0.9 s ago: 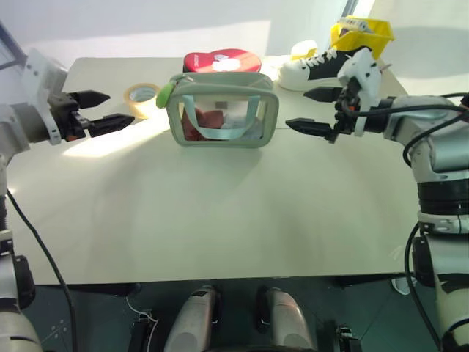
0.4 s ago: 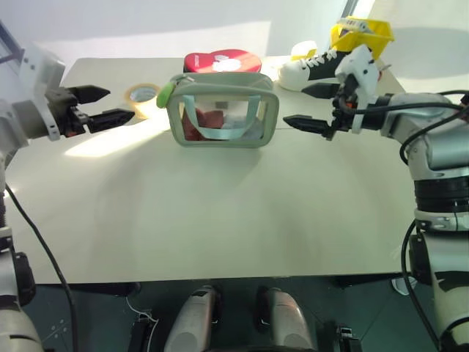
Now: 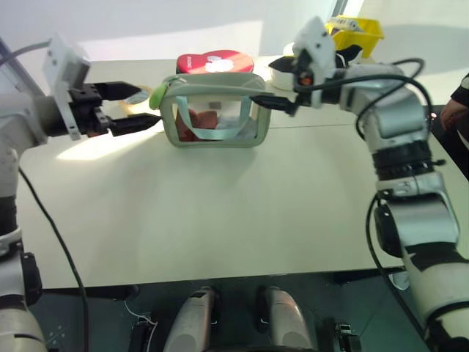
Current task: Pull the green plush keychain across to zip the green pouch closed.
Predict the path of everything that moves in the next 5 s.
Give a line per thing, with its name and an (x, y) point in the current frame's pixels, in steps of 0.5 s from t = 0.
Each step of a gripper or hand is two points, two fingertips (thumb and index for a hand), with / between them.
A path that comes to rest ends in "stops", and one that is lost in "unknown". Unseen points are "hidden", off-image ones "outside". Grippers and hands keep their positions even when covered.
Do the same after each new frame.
green pouch with clear window: (215, 111) (215, 113) (218, 118) (210, 136) (210, 136) (211, 136) (209, 136) stops
green plush keychain: (158, 96) (157, 101) (158, 101) (147, 134) (148, 131) (149, 128) (145, 124) (170, 110) (181, 104) stops
left gripper: (141, 89)/(162, 118) (147, 88)/(171, 117) (119, 79)/(147, 109) (128, 88)/(154, 117) (127, 100)/(152, 125) (125, 111)/(151, 133) (139, 124)/(146, 131) (166, 114)/(170, 118) (169, 106)/(180, 120) (148, 123)/(162, 138) (154, 130)/(157, 133)
right gripper: (268, 65)/(249, 98) (226, 98)/(221, 115) (234, 95)/(229, 105) (224, 125)/(220, 138) (240, 124)/(235, 134) (256, 122)/(250, 130) stops
human hand: (449, 125)/(443, 130) (444, 125)/(439, 128) (443, 125)/(439, 129) (440, 123)/(435, 127) (435, 123)/(430, 126) (431, 123)/(425, 125) (439, 128)/(433, 131) (438, 126)/(433, 129) (432, 126)/(426, 128) (435, 131)/(429, 131) (445, 133)/(440, 136)

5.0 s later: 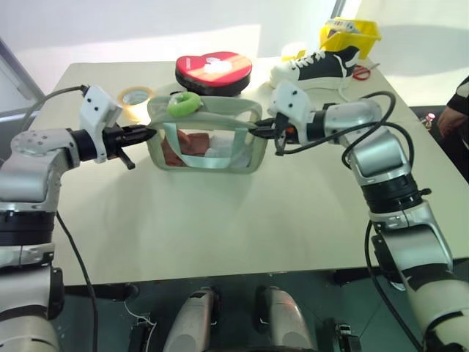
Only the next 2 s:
green pouch with clear window: (207, 136) (210, 136) (213, 136) (217, 136) (221, 136)
green plush keychain: (184, 104) (187, 109) (190, 109) (241, 122) (292, 135)
left gripper: (154, 130)/(157, 133) (157, 134)/(159, 137) (160, 132)/(162, 135) (164, 133)/(167, 136) (169, 134)/(171, 137)
right gripper: (253, 123)/(248, 131) (205, 111)/(202, 116) (186, 103)/(185, 120) (237, 119)/(235, 129) (288, 135)/(286, 139)
human hand: (445, 133)/(440, 136) (432, 125)/(427, 128) (437, 128)/(430, 130) (438, 129)/(432, 131) (440, 130)/(435, 132)

